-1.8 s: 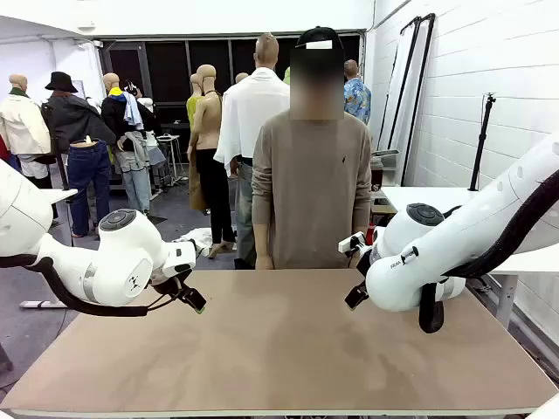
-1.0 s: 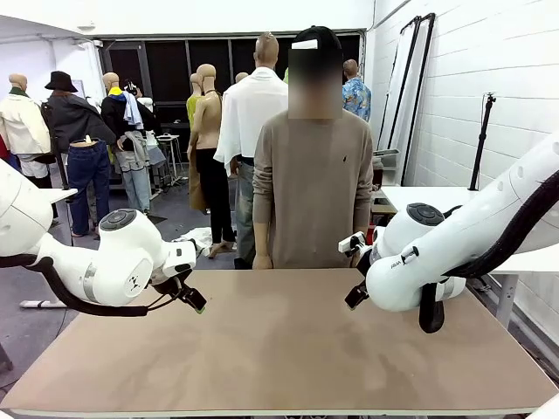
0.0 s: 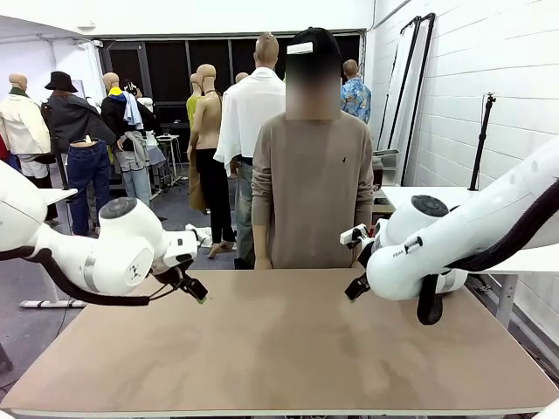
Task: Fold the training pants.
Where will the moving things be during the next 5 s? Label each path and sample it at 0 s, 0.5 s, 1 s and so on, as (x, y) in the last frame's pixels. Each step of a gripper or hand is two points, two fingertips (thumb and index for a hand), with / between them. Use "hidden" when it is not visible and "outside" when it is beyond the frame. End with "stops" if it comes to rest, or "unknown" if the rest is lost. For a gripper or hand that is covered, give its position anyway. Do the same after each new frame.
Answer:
gray training shorts: hidden hidden (427, 258) (427, 258) (427, 258) (427, 258) (427, 258) (427, 258) (426, 249) (425, 221) (422, 158)
hand on the left: (271, 279)/(266, 290) (272, 279)/(267, 289) (273, 278)/(268, 289) (273, 279)/(268, 290) (272, 279)/(266, 290) (272, 279)/(266, 290) (281, 270)/(277, 281) (293, 259)/(288, 268) (293, 259)/(288, 267) (297, 258)/(292, 265) (309, 222)/(309, 231)
hand on the right: (352, 274)/(355, 285) (352, 274)/(355, 285) (352, 274)/(355, 285) (352, 274)/(355, 285) (351, 273)/(355, 284) (360, 250)/(366, 257) (418, 220)/(428, 224) (421, 241)/(431, 249) (424, 229)/(434, 234) (423, 178)/(434, 182) (421, 97)/(431, 100)
robot's left gripper: (202, 300)/(179, 287) (199, 270)/(176, 256) (194, 262)/(171, 247) (198, 254)/(180, 236) (200, 239)/(183, 224) stops
robot's right gripper: (373, 285)/(350, 299) (381, 259)/(358, 272) (386, 241)/(365, 255) (381, 225)/(364, 241) (373, 219)/(358, 235) stops

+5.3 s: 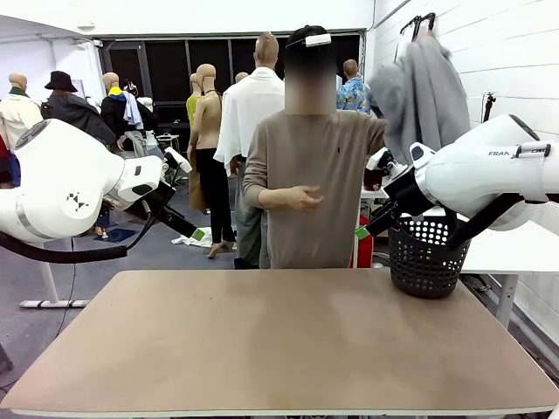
gray training shorts: (420, 107) (314, 162) (297, 197) (291, 206) (318, 220) (314, 218) (301, 214) (295, 214) (307, 229) (299, 241) (294, 233)
hand on the left: (319, 188)/(323, 199) (293, 170)/(300, 178) (286, 173)/(293, 177) (251, 151)/(259, 154) (289, 187)/(283, 209) (300, 177)/(302, 181) (292, 159)/(284, 161) (288, 158)/(277, 160) (295, 209)/(298, 218) (268, 192)/(271, 203) (253, 167)/(254, 179)
hand on the right: (419, 42)/(429, 42) (328, 118)/(333, 126) (325, 175)/(318, 180) (342, 179)/(335, 186) (344, 160)/(336, 162) (341, 181)/(332, 187) (328, 179)/(322, 185) (314, 175)/(312, 182) (309, 170)/(311, 181) (333, 180)/(330, 193) (343, 167)/(340, 182)

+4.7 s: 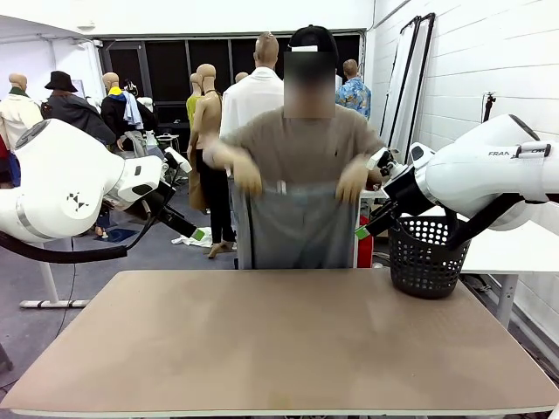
gray training shorts: (295, 245) (294, 225) (293, 206) (291, 196) (290, 198) (290, 199) (290, 202) (298, 209) (306, 214) (313, 214) (309, 207)
hand on the left: (257, 185)/(259, 196) (251, 154)/(250, 168) (245, 123)/(241, 139) (242, 104)/(236, 120) (245, 103)/(238, 116) (243, 104)/(235, 117) (242, 115)/(233, 124) (272, 128)/(264, 136) (292, 138)/(285, 146) (293, 147)/(287, 155) (286, 137)/(282, 145)
hand on the right: (343, 184)/(337, 198) (344, 156)/(342, 172) (344, 128)/(347, 145) (342, 118)/(349, 134) (342, 129)/(352, 146) (345, 137)/(355, 154) (352, 130)/(354, 147) (336, 131)/(332, 146) (325, 139)/(318, 150) (325, 144)/(318, 152) (328, 136)/(320, 144)

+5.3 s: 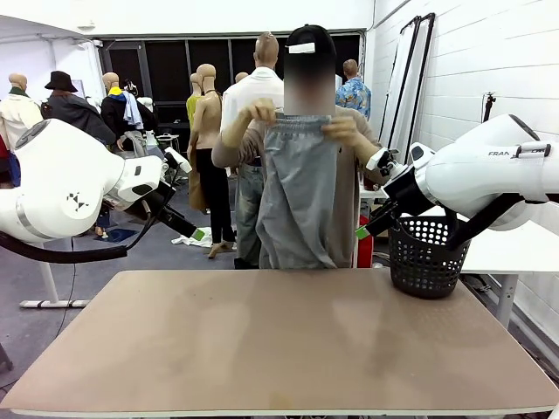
gray training shorts: (298, 196) (298, 201) (279, 189) (278, 191) (277, 194) (277, 196) (279, 200) (281, 205) (283, 210) stops
hand on the left: (275, 113)/(273, 122) (293, 123)/(287, 134) (286, 100)/(279, 113) (287, 106)/(282, 120) (289, 113)/(285, 126) (290, 120)/(288, 132) (293, 123)/(291, 135) (296, 125)/(295, 138) (300, 128)/(298, 141) (302, 131)/(300, 144) (302, 133)/(299, 147)
hand on the right: (330, 120)/(321, 128) (308, 125)/(300, 135) (318, 200)/(304, 209) (325, 215)/(317, 225) (333, 230)/(331, 240) (341, 244)/(344, 256) (350, 250)/(355, 260) (360, 255)/(366, 265) (369, 260)/(376, 270) (362, 261)/(368, 270) (359, 262)/(364, 271)

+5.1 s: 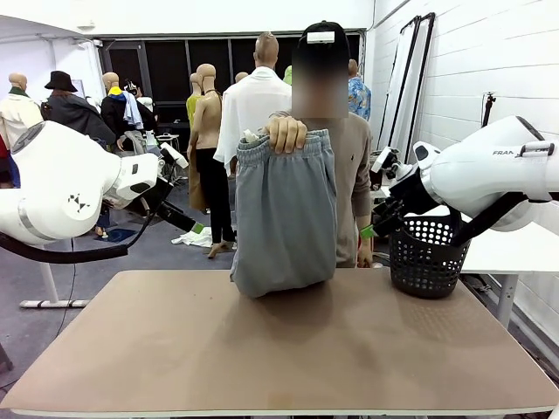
robot's left gripper: (200, 229)/(181, 213) (208, 235)/(196, 217) (203, 245)/(195, 226) (205, 244)/(196, 225) (203, 243)/(196, 224) (203, 232)/(202, 210) (221, 222)/(216, 201) (225, 220)/(220, 199) (223, 218)/(219, 196) (227, 214)/(224, 192) (229, 216)/(225, 194)
robot's right gripper: (376, 213)/(364, 233) (369, 217)/(367, 242) (365, 219)/(366, 244) (367, 217)/(367, 243) (366, 209)/(367, 235) (363, 201)/(363, 228) (358, 197)/(358, 224) (353, 195)/(354, 222) (353, 192)/(353, 219) (345, 179)/(345, 205) (337, 181)/(338, 207)

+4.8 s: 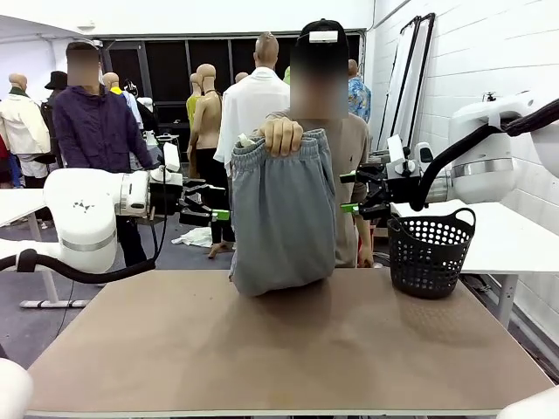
robot's left gripper: (229, 215)/(225, 194) (229, 214)/(225, 193) (236, 207)/(231, 185) (245, 201)/(241, 181) (248, 200)/(244, 180) (252, 197)/(246, 178) (261, 192)/(253, 175) (265, 191)/(257, 173) (269, 188)/(260, 171) (273, 186)/(267, 175) (267, 176)/(265, 174)
robot's right gripper: (339, 181)/(340, 207) (334, 181)/(336, 208) (331, 174)/(333, 200) (330, 168)/(331, 193) (327, 168)/(329, 191) (321, 165)/(324, 189) (320, 167)/(322, 189) (319, 159)/(320, 181) (318, 166)/(319, 186) (312, 171)/(313, 181) (311, 175)/(311, 176)

